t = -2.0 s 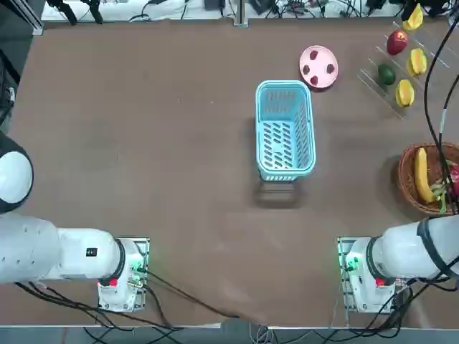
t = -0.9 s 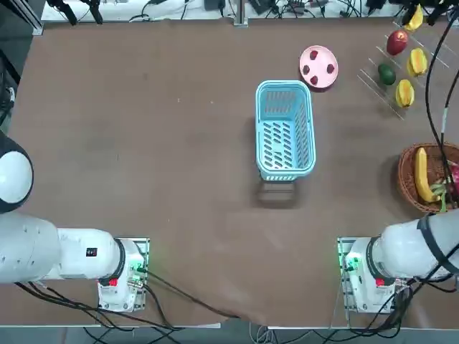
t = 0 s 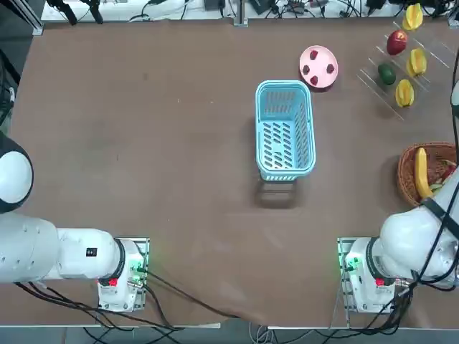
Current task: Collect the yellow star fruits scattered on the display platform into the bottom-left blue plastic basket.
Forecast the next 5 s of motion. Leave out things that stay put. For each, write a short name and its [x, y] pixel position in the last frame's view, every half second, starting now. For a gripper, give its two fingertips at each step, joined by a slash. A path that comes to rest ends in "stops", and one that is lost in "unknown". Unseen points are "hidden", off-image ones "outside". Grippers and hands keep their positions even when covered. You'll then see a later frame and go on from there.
yellow star fruit: [412, 17] [412, 17] [412, 17] [412, 17] [412, 17] [412, 17] [412, 17] [413, 17] [415, 18] [417, 21] [402, 17]
right gripper: [407, 6]/[435, 16] [428, 22]/[450, 26] [425, 18]/[445, 21] [416, 13]/[437, 17] [413, 10]/[433, 15] [412, 11]/[432, 17] [412, 12]/[430, 18] [412, 14]/[427, 19] [415, 17]/[425, 19] [417, 19]/[425, 22] [401, 14]/[410, 16]

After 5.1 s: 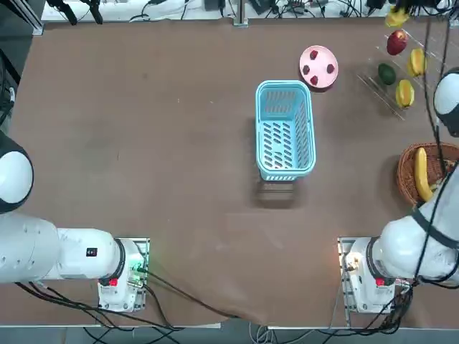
yellow star fruit: [397, 16] [345, 50] [303, 91] [287, 135] [288, 158] stops
right gripper: [395, 11]/[404, 14] [344, 44]/[351, 47] [302, 86]/[309, 90] [285, 112]/[297, 119] [304, 90]/[322, 101] [357, 59]/[378, 67] [408, 55]/[431, 58] [427, 65]/[449, 66] [425, 67]/[446, 67] [420, 59]/[440, 60] [415, 59]/[434, 62]

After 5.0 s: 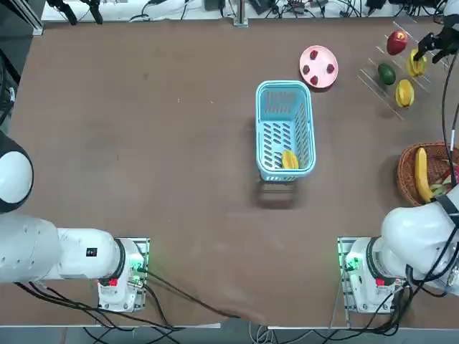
yellow star fruit: [417, 62] [417, 63] [416, 63] [408, 60] [386, 56] [335, 72] [304, 102] [298, 114] [291, 126] [285, 138] [285, 138]
right gripper: [415, 59]/[434, 62] [416, 59]/[429, 60] [415, 58]/[424, 59] [407, 53]/[415, 55] [385, 47]/[393, 48] [333, 62]/[341, 64] [301, 93]/[309, 95] [321, 82]/[334, 85] [341, 71]/[359, 75] [361, 59]/[384, 65] [394, 67]/[416, 71]

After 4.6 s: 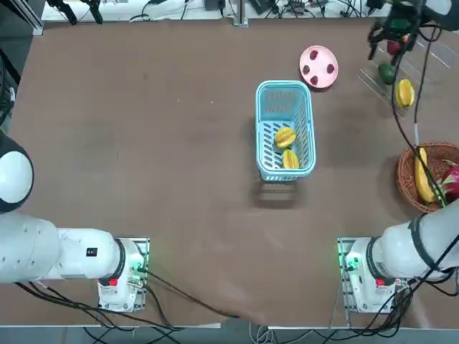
yellow star fruit: [404, 93] [404, 93] [404, 93] [404, 93] [404, 93] [404, 93] [404, 93] [405, 93] [408, 87] [390, 84] [347, 88]
right gripper: [370, 59]/[393, 65] [402, 70]/[424, 73] [411, 86]/[431, 88] [408, 91]/[428, 94] [405, 91]/[424, 95] [403, 91]/[421, 94] [402, 91]/[417, 94] [403, 92]/[413, 94] [408, 85]/[416, 87] [389, 80]/[398, 82] [345, 82]/[353, 86]

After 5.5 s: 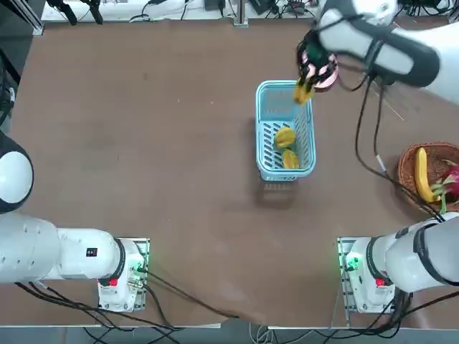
yellow star fruit: [303, 92] [285, 134] [274, 152] stops
right gripper: [301, 85]/[308, 90] [292, 99]/[306, 110] [304, 83]/[323, 97] [346, 47]/[370, 57] [385, 38]/[414, 41] [396, 32]/[425, 32] [400, 24]/[429, 24] [397, 22]/[425, 21] [397, 27]/[425, 25] [397, 30]/[425, 29] [393, 28]/[421, 27]

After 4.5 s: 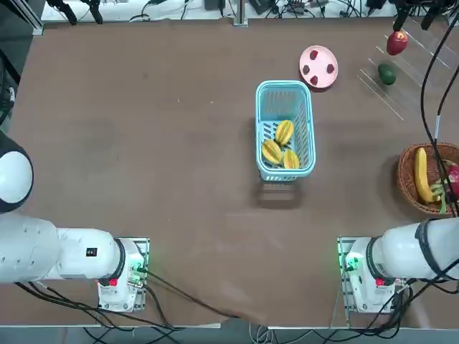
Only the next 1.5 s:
right gripper: [397, 30]/[425, 29] [393, 28]/[421, 27] [390, 27]/[418, 25] [389, 26]/[417, 24]

